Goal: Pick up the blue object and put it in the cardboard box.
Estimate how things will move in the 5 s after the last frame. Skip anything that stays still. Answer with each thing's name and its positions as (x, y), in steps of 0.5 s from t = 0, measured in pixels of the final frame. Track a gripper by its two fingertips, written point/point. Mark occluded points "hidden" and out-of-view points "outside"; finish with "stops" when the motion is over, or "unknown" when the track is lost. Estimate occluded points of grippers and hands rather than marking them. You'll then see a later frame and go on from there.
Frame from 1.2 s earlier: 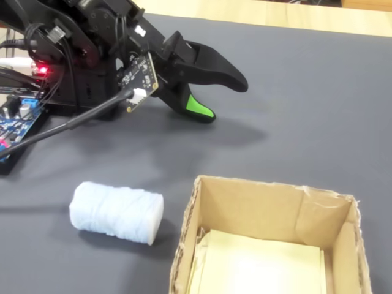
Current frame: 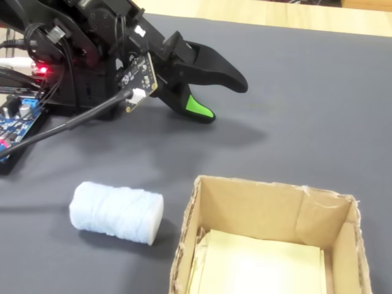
light blue spool of thread: (116, 213) (116, 213) (116, 213) (116, 213) (116, 213) (116, 213) (117, 211) (116, 210) (111, 203) (127, 166) (219, 145)
gripper: (234, 103)/(210, 118) (234, 104)/(209, 120) (234, 109)/(211, 123) (231, 122)/(214, 134) (210, 135)/(199, 138) (142, 177)/(145, 161) (117, 224)/(126, 194) (113, 228)/(122, 204) (110, 223)/(116, 209) (121, 187)/(126, 187) (235, 161)/(224, 172)

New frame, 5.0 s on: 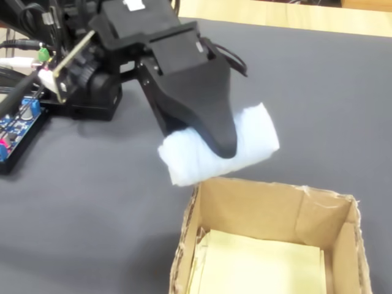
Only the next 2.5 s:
light blue spool of thread: (219, 145) (252, 239) (248, 265) stops
gripper: (235, 161)/(224, 172) (262, 151)/(243, 165) (289, 76)/(265, 101) (272, 73)/(245, 94) (239, 97)/(215, 115) (235, 101)/(211, 118)

